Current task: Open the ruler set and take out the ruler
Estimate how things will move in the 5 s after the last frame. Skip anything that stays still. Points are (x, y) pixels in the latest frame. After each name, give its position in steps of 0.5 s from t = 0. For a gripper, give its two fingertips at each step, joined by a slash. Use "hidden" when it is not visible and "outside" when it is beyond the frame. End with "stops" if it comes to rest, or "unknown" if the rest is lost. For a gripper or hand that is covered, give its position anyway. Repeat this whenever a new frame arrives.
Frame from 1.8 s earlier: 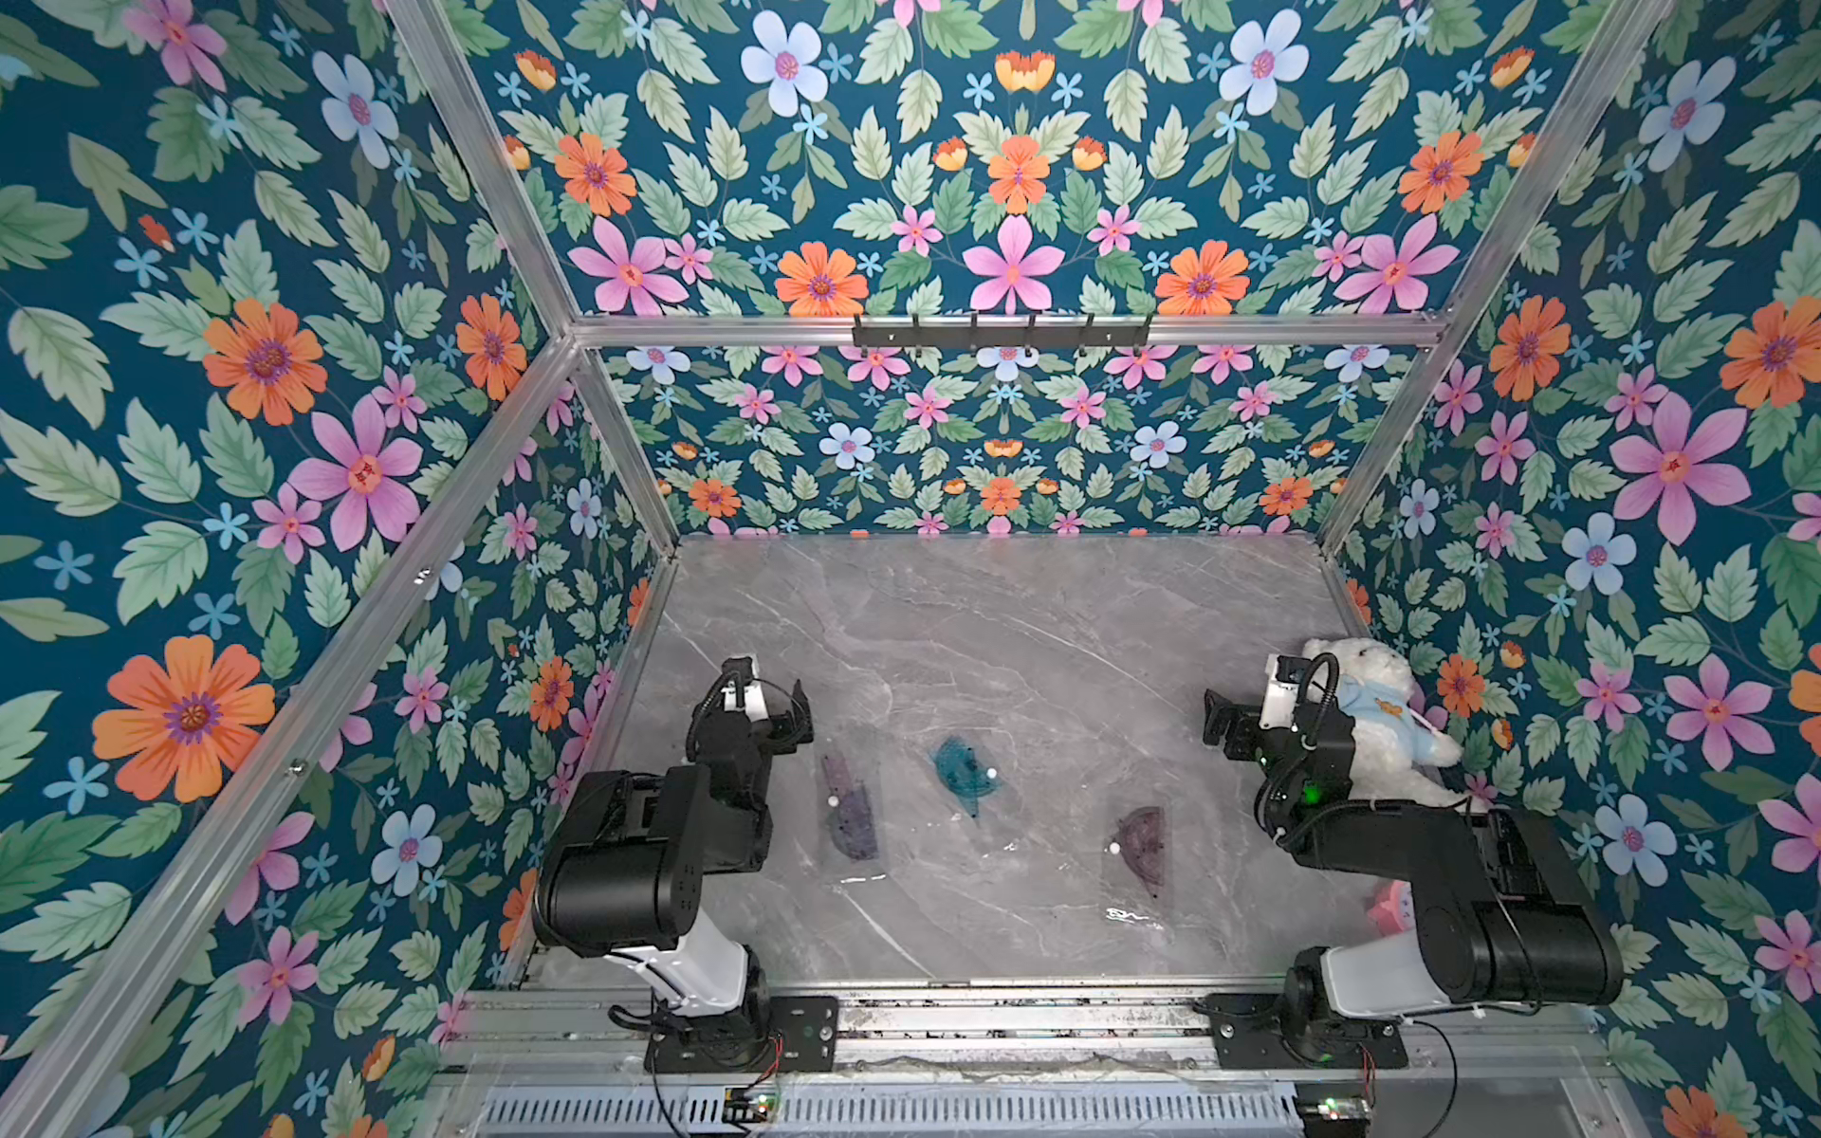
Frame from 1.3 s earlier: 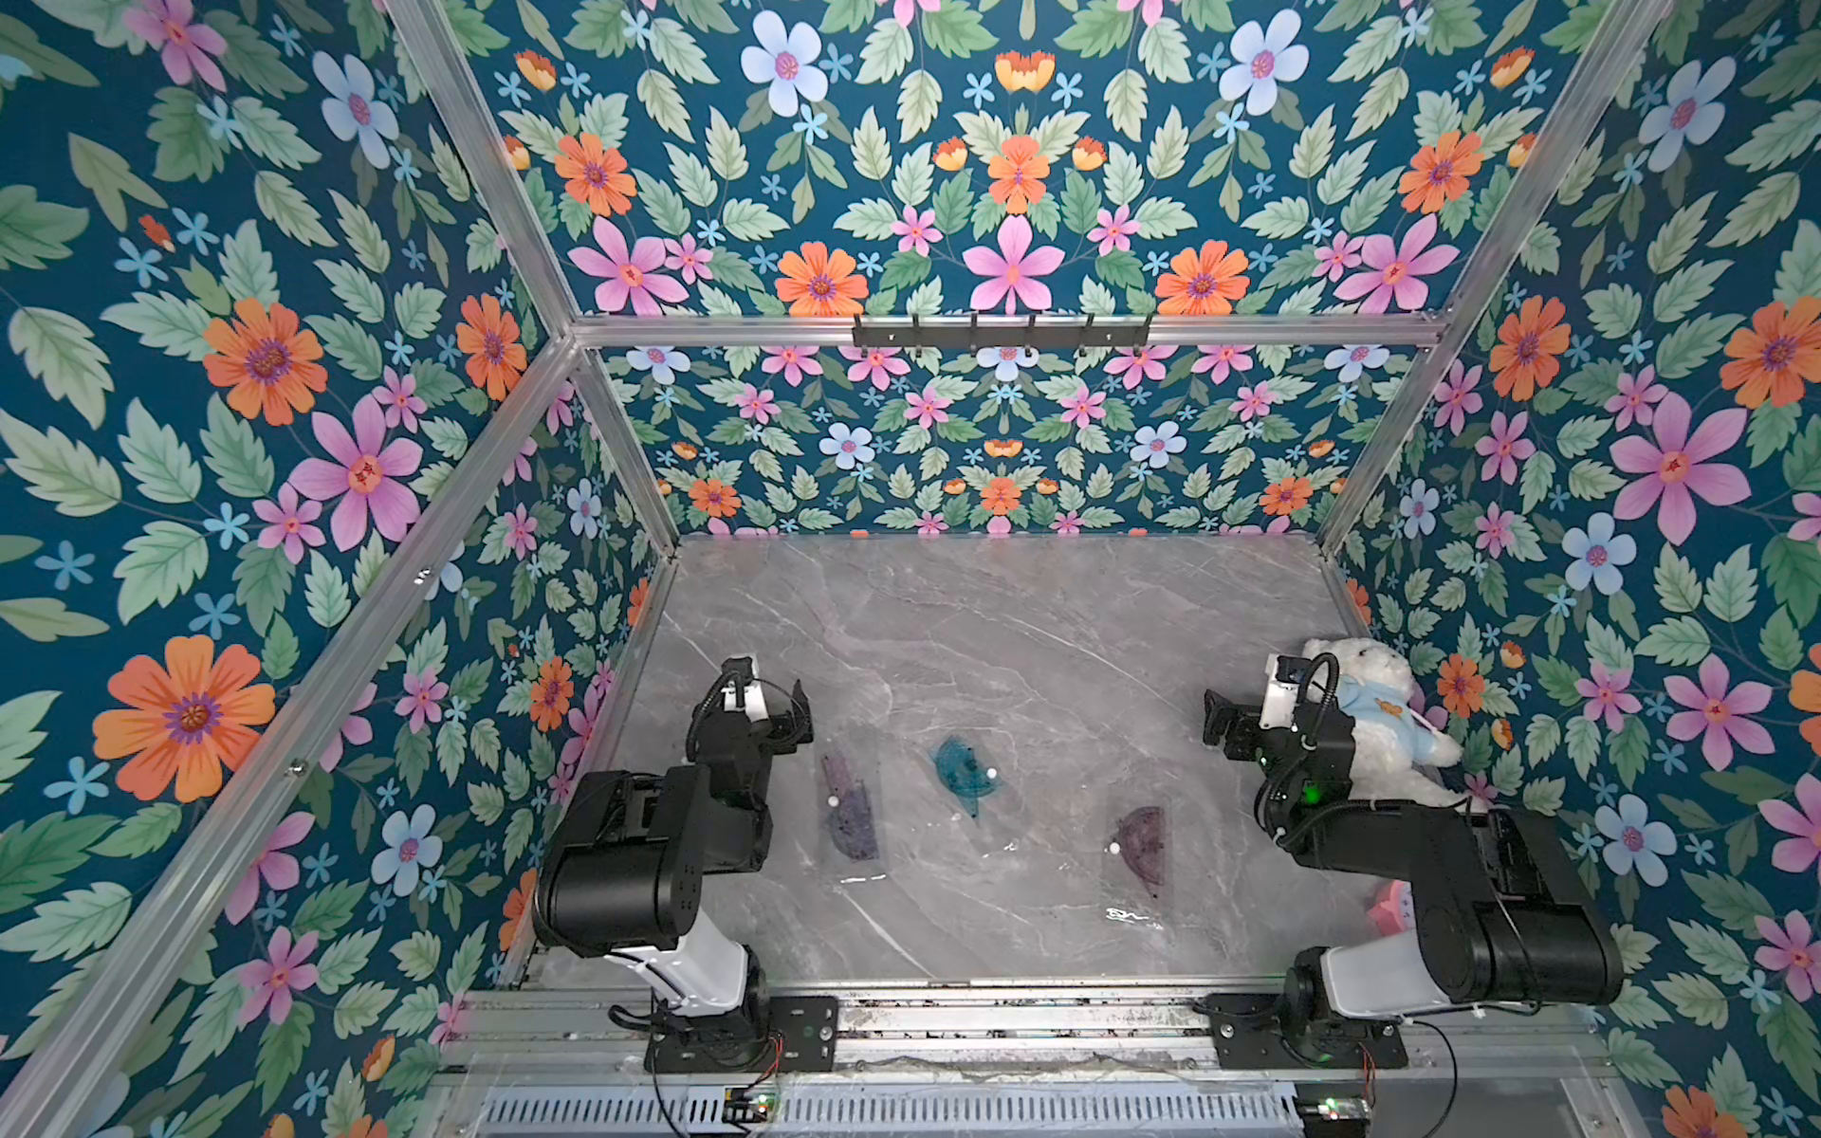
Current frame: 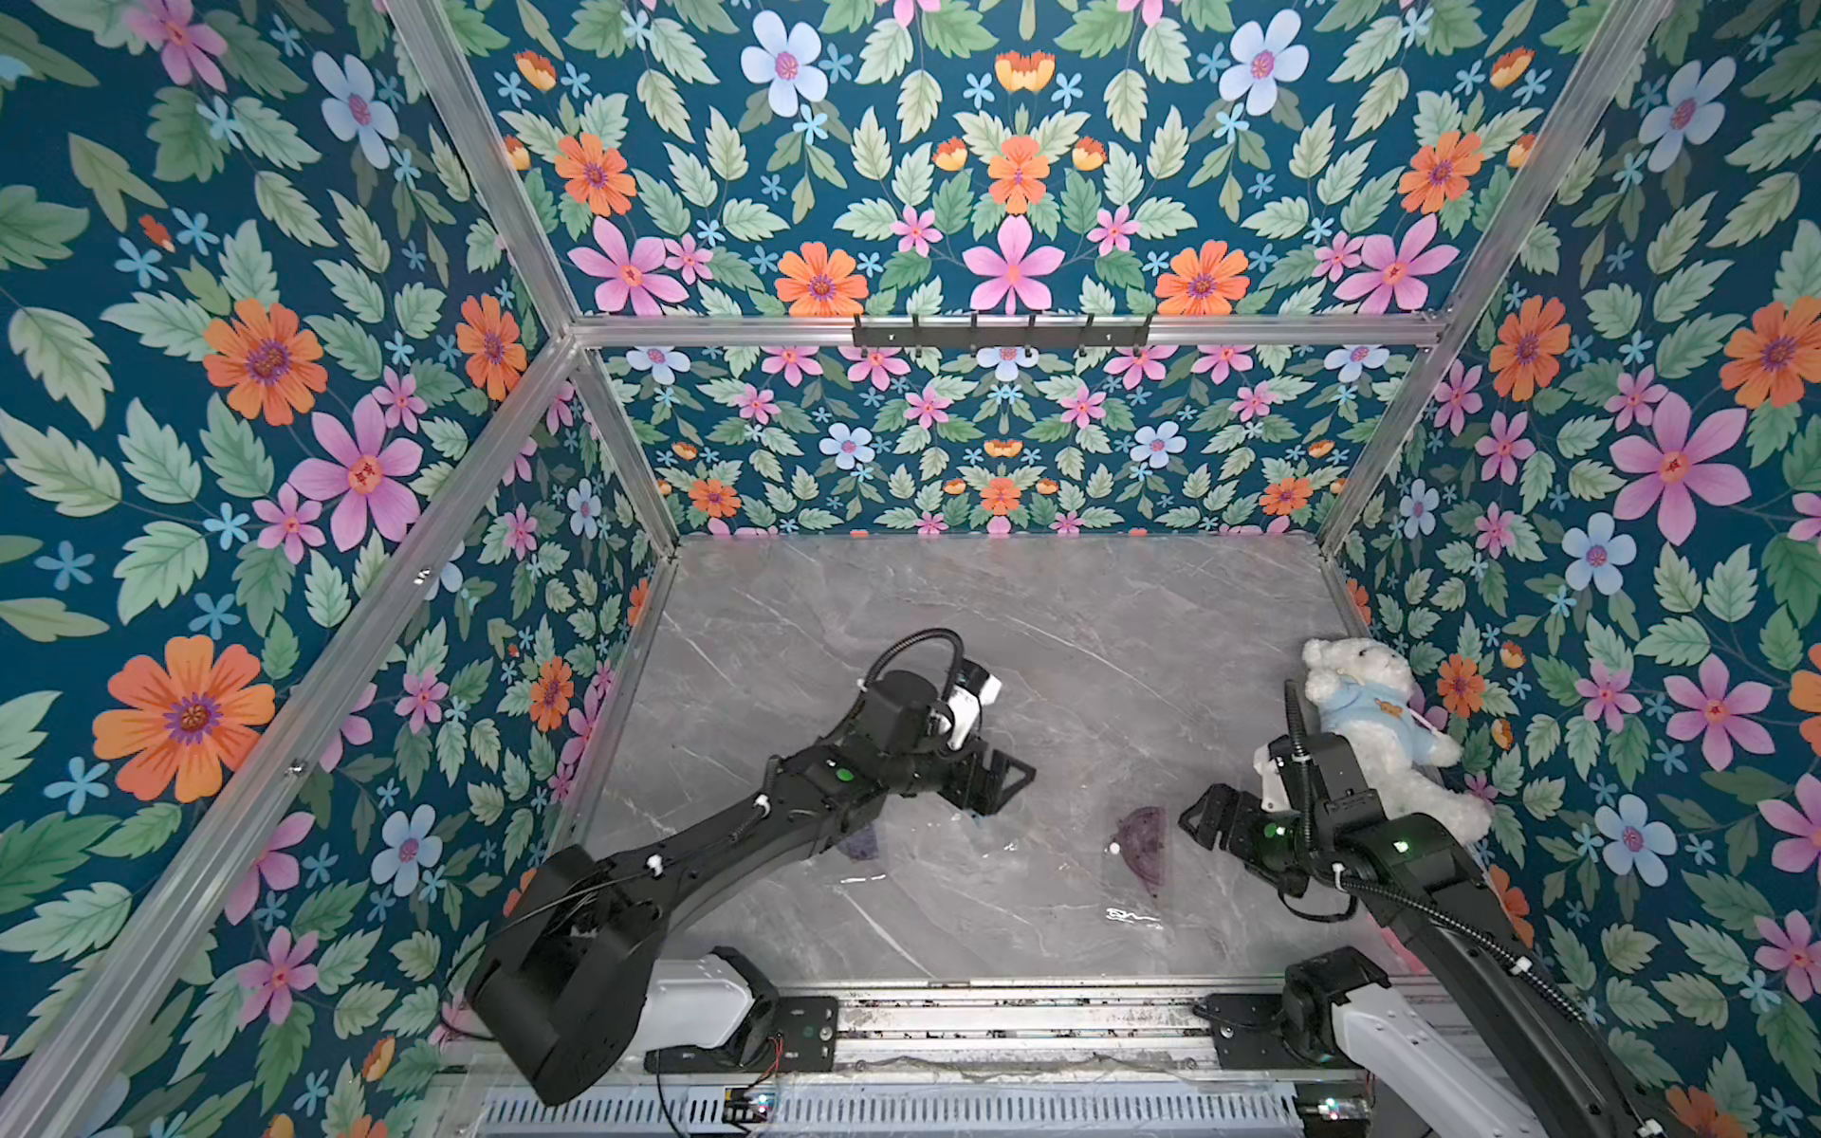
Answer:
clear pouch of purple ruler set: (1138, 859) (1138, 859) (1138, 859) (1138, 857) (1138, 856) (1139, 856) (1143, 856) (1137, 859) (1094, 846) (1097, 814) (1112, 780)
robot's left gripper: (986, 745)/(1032, 771) (1049, 814)/(1090, 842) (1085, 832)/(1120, 855) (1100, 837)/(1130, 854) (1096, 823)/(1128, 838) (1086, 839)/(1124, 864) (1096, 859)/(1120, 879) (1092, 864)/(1093, 865) (1061, 858)/(1063, 859) (1069, 792)/(1070, 793) (1085, 779)/(1086, 779)
robot's right gripper: (1180, 821)/(1235, 852) (1156, 864)/(1207, 904) (1135, 852)/(1173, 887) (1135, 841)/(1162, 867) (1154, 832)/(1181, 857) (1171, 837)/(1203, 864) (1178, 843)/(1210, 869) (1178, 846)/(1211, 873) (1174, 831)/(1208, 857) (1141, 812)/(1172, 838) (1117, 776)/(1141, 799)

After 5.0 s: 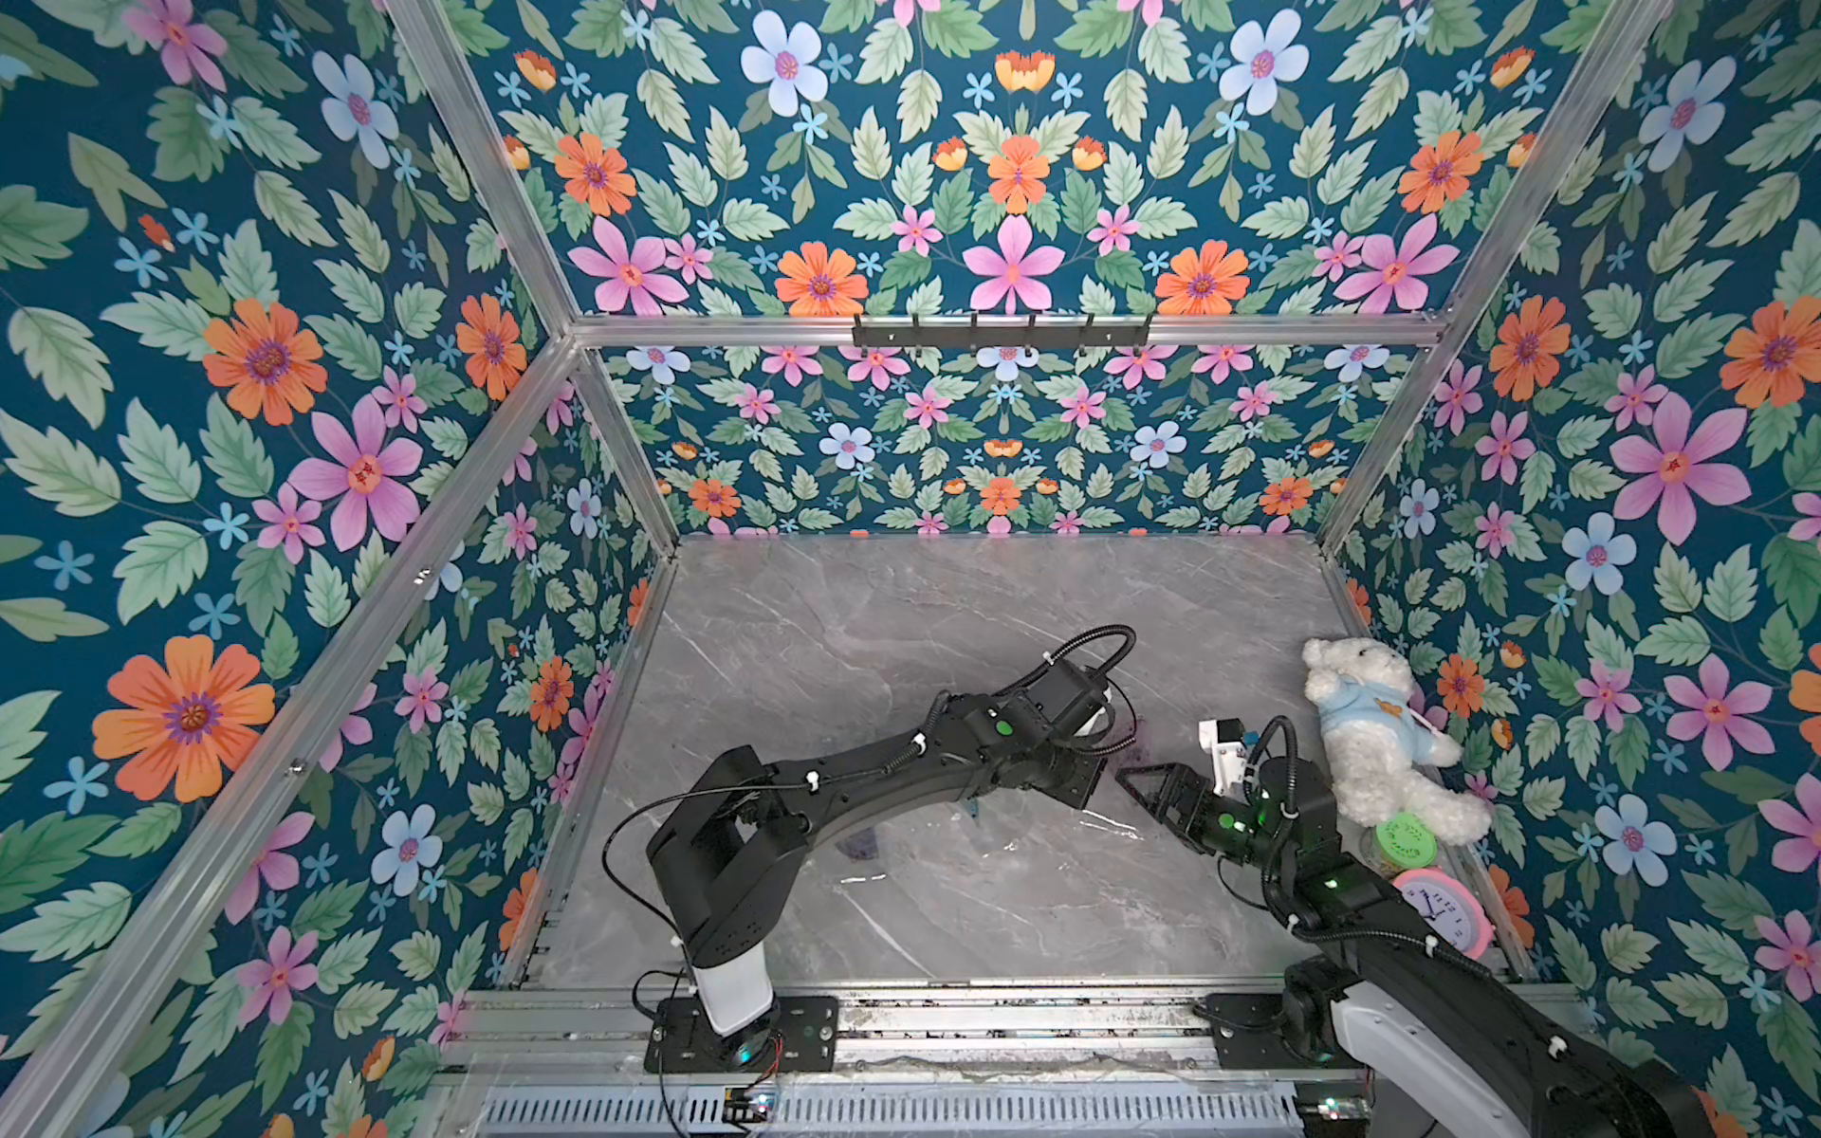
robot's left gripper: (1085, 779)/(1086, 779) (1090, 779)/(1091, 780) (1097, 773)/(1098, 774) (1096, 775)/(1097, 776) (1096, 772)/(1101, 775) (1061, 730)/(1098, 747) (1070, 735)/(1104, 750) (1033, 751)/(1071, 759) (1060, 797)/(1103, 798) (1071, 803)/(1110, 795) (1072, 788)/(1106, 776)
robot's right gripper: (1117, 776)/(1141, 799) (1116, 748)/(1132, 762) (1116, 751)/(1130, 764) (1119, 746)/(1128, 754) (1121, 749)/(1124, 752) (1134, 731)/(1139, 734) (1137, 733)/(1143, 736) (1145, 739)/(1182, 758) (1132, 749)/(1181, 774) (1114, 755)/(1162, 780) (1107, 764)/(1146, 796)

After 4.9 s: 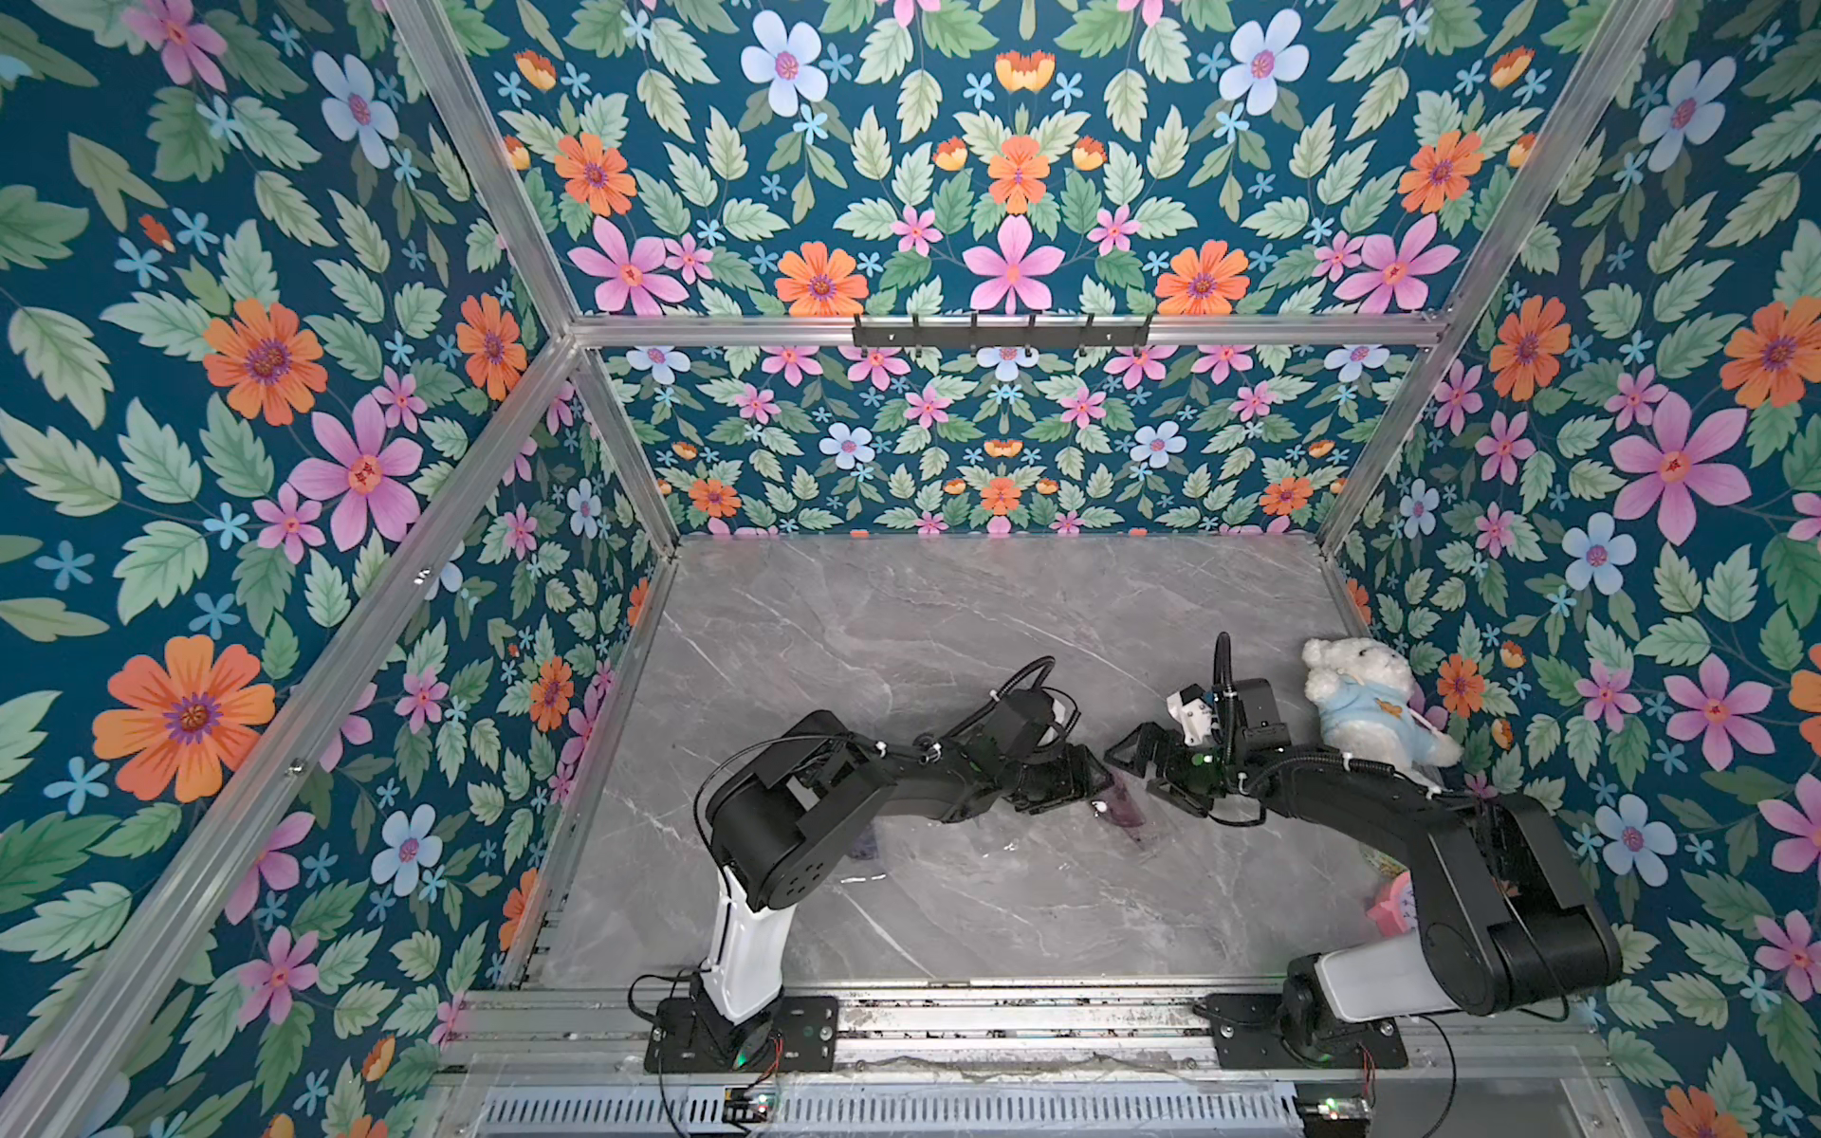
clear pouch of purple ruler set: (1121, 808) (1115, 809) (1109, 810) (1104, 811) (1104, 811) (1098, 811) (1093, 810) (1098, 793) (1110, 756) (1115, 744) (1120, 736)
translucent pink ruler: (1124, 805) (1117, 806) (1110, 807) (1104, 808) (1106, 808) (1101, 808) (1096, 807) (1100, 792) (1110, 760) (1117, 756) (1126, 754)
robot's left gripper: (1074, 790)/(1109, 779) (1072, 783)/(1103, 770) (1071, 778)/(1102, 765) (1071, 781)/(1100, 768) (1074, 782)/(1102, 769) (1079, 783)/(1107, 770) (1082, 787)/(1096, 780) (1085, 784)/(1088, 782) (1105, 721)/(1111, 720) (1115, 726)/(1119, 726) (1123, 716)/(1127, 715)

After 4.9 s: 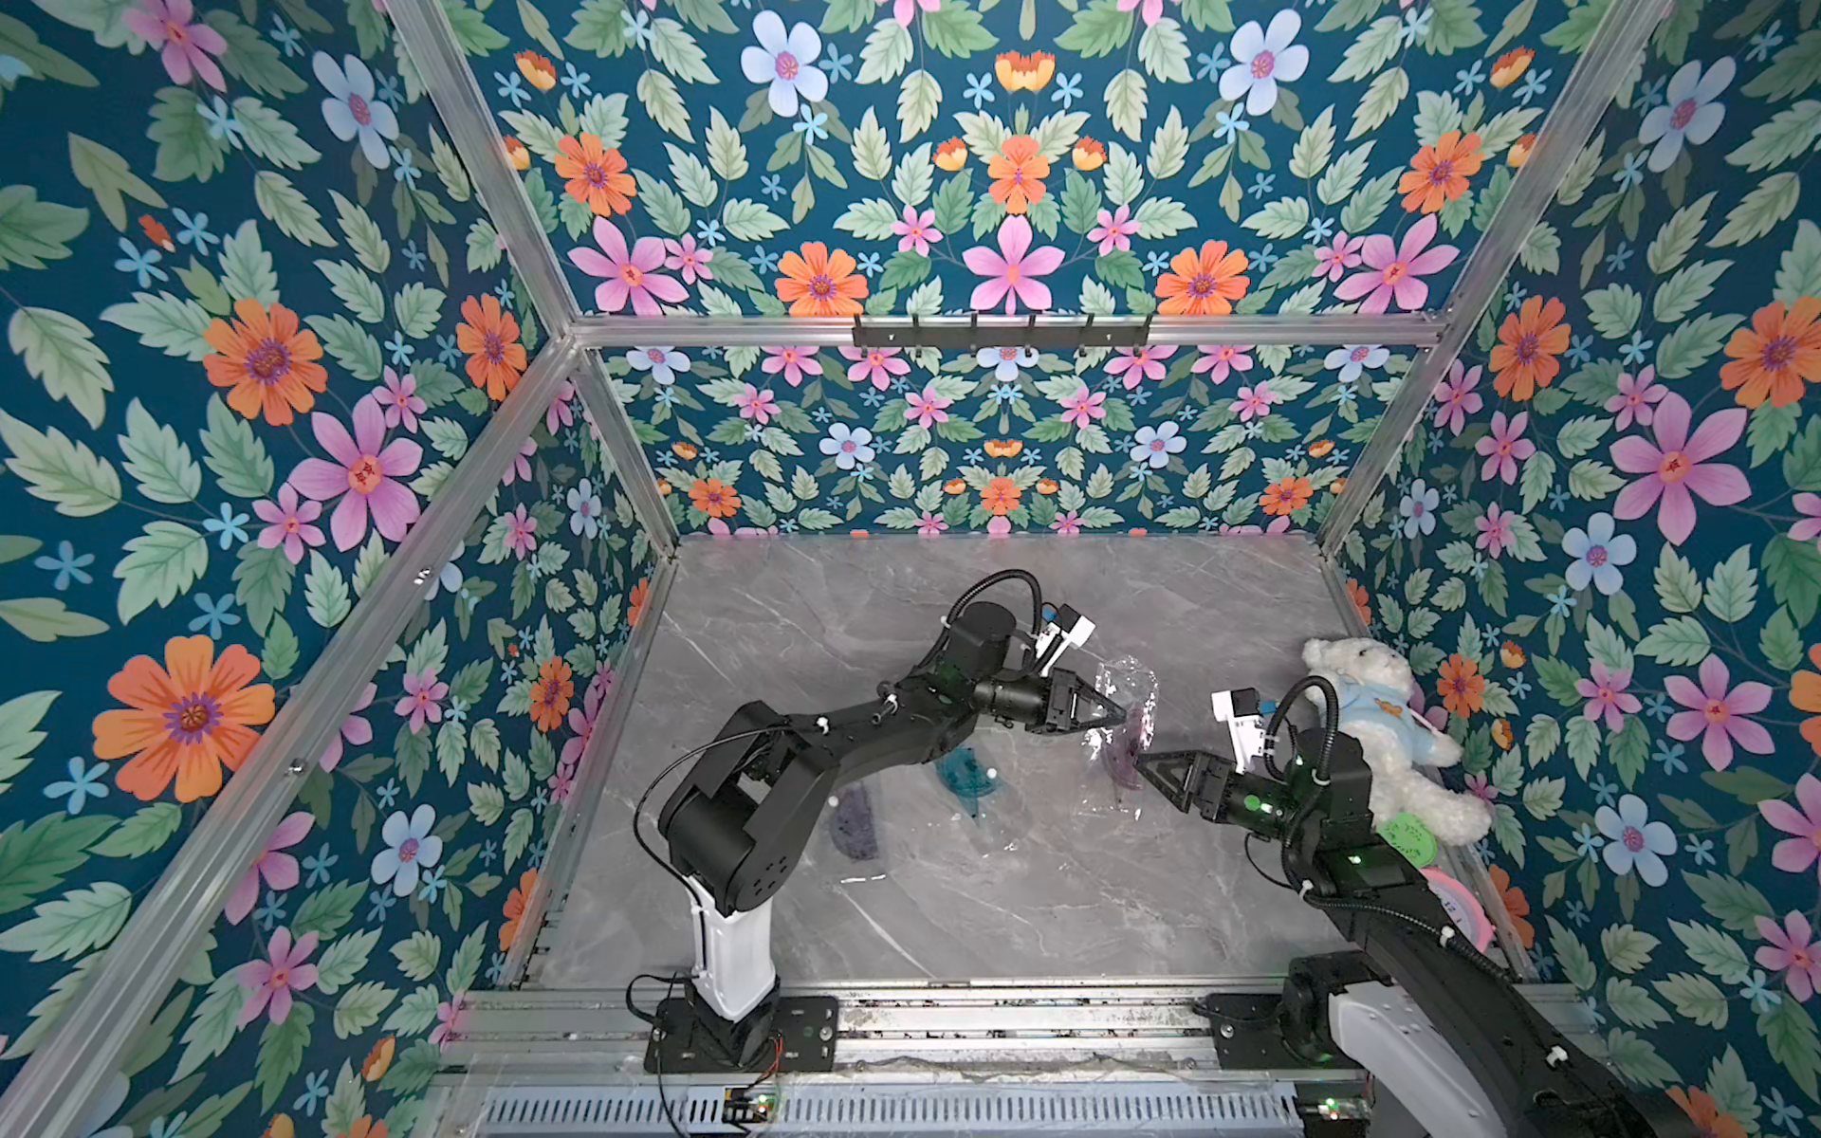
clear pouch of purple ruler set: (1118, 737) (1127, 734) (1127, 740) (1124, 740) (1129, 737) (1125, 739) (1145, 719) (1158, 714) stops
translucent pink ruler: (1124, 754) (1132, 754) (1135, 754) (1133, 754) (1135, 754) (1130, 756) (1146, 734) stops
robot's left gripper: (1121, 717)/(1125, 715) (1129, 713)/(1132, 711) (1131, 715)/(1135, 713) (1132, 713)/(1135, 711) (1111, 682)/(1127, 675) (1084, 666)/(1103, 656) (1069, 699)/(1105, 716) (1072, 710)/(1111, 733) (1101, 711)/(1140, 735) (1103, 714)/(1127, 728) (1112, 717)/(1119, 721)
robot's right gripper: (1134, 760)/(1155, 766) (1119, 743)/(1129, 744) (1112, 746)/(1119, 744) (1110, 744)/(1115, 743) (1117, 737)/(1121, 737) (1117, 740)/(1119, 741) (1144, 703)/(1145, 704) stops

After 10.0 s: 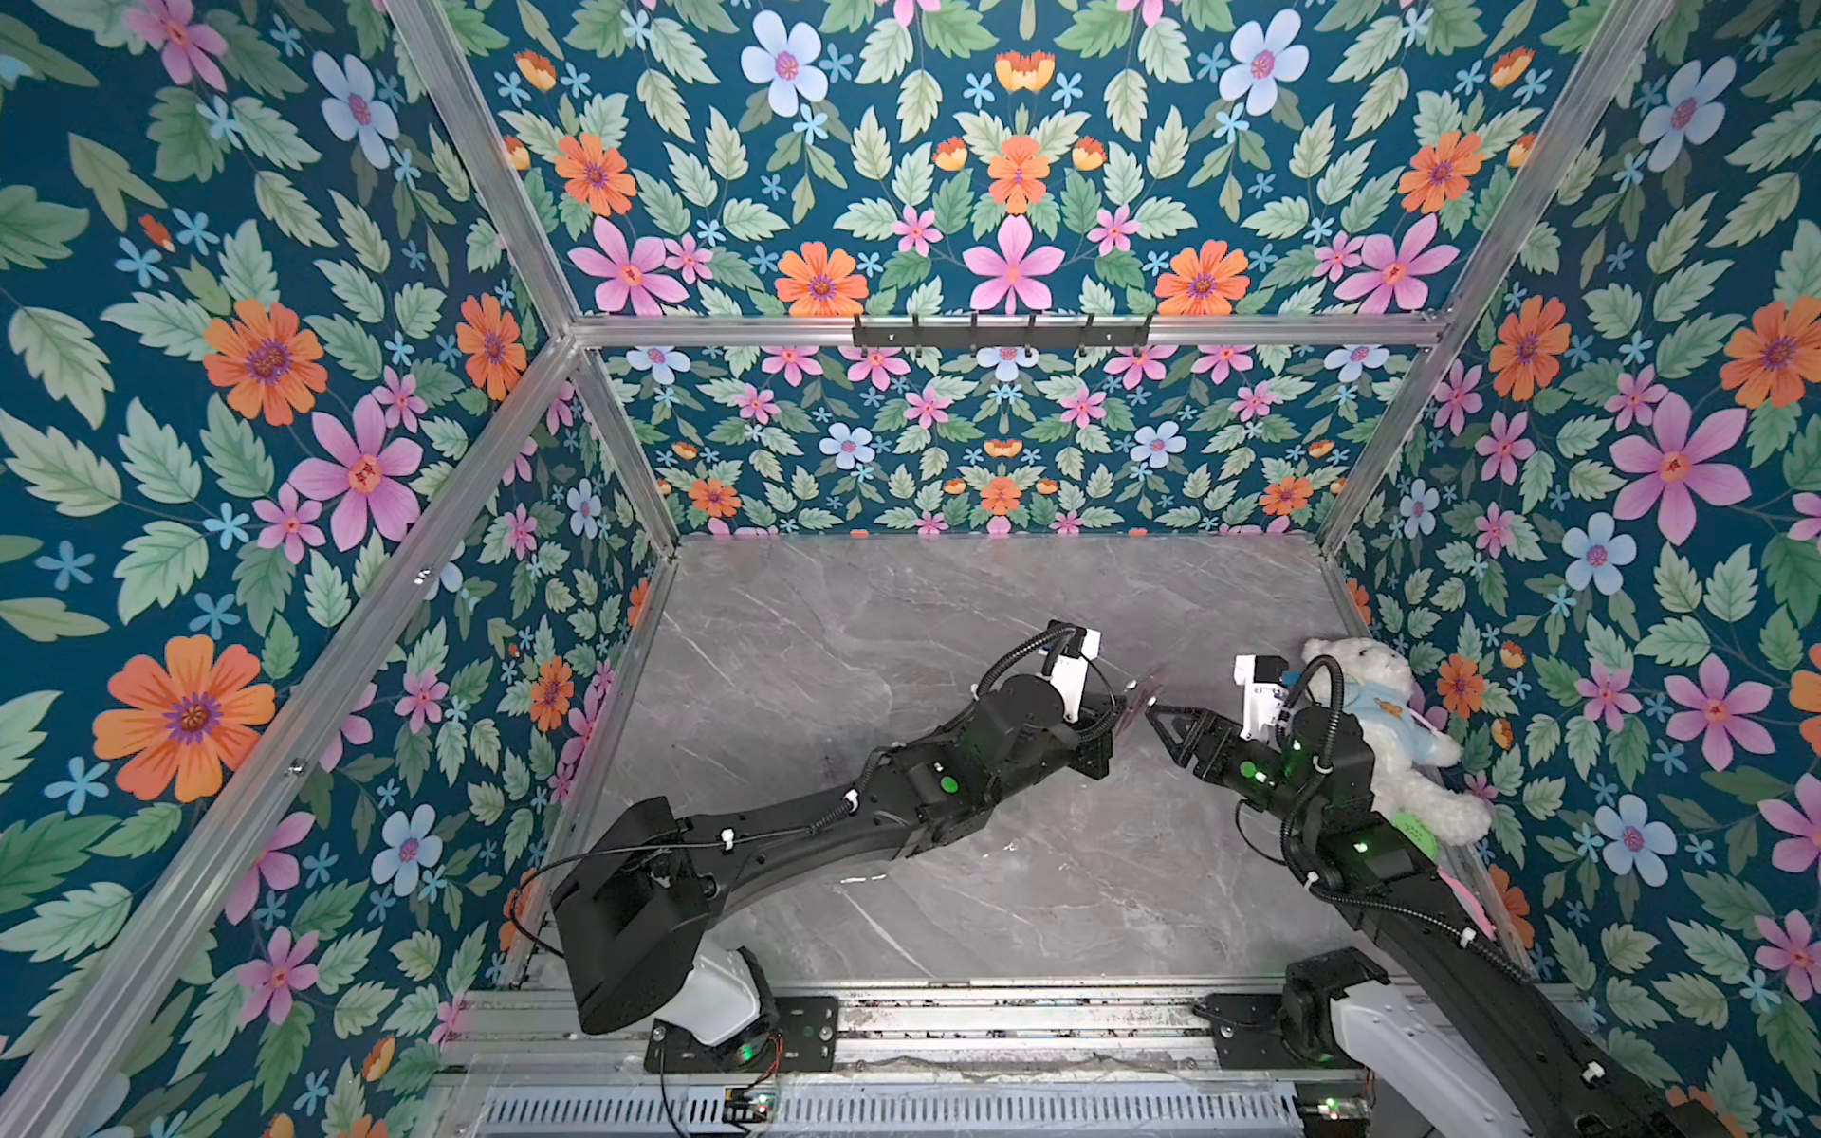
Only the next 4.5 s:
clear pouch of purple ruler set: (1141, 697) (1125, 697) (1121, 697) (1110, 697) (1104, 697) (1100, 697) (1094, 696) (1082, 692) (1036, 670) (964, 639)
translucent pink ruler: (1141, 706) (1128, 703) (1124, 703) (1113, 703) (1110, 703) (1105, 700) (1101, 699) (1090, 697) (1090, 678) (1092, 624)
robot's left gripper: (1123, 701)/(1124, 702) (1111, 695)/(1112, 695) (1109, 697)/(1110, 697) (1103, 697)/(1104, 698) (1105, 693)/(1106, 694) (1104, 690)/(1106, 691) (1096, 690)/(1097, 691) (1083, 684)/(1084, 684) (1017, 653)/(1018, 653) (942, 627)/(943, 627)
robot's right gripper: (1147, 710)/(1171, 720) (1159, 706)/(1167, 709) (1139, 709)/(1140, 709) (1132, 689)/(1133, 689) (1117, 685)/(1122, 689) (1108, 690)/(1119, 696) (1101, 691)/(1105, 694) (1094, 696)/(1095, 696) (1108, 676)/(1108, 677) (1111, 625)/(1111, 625)

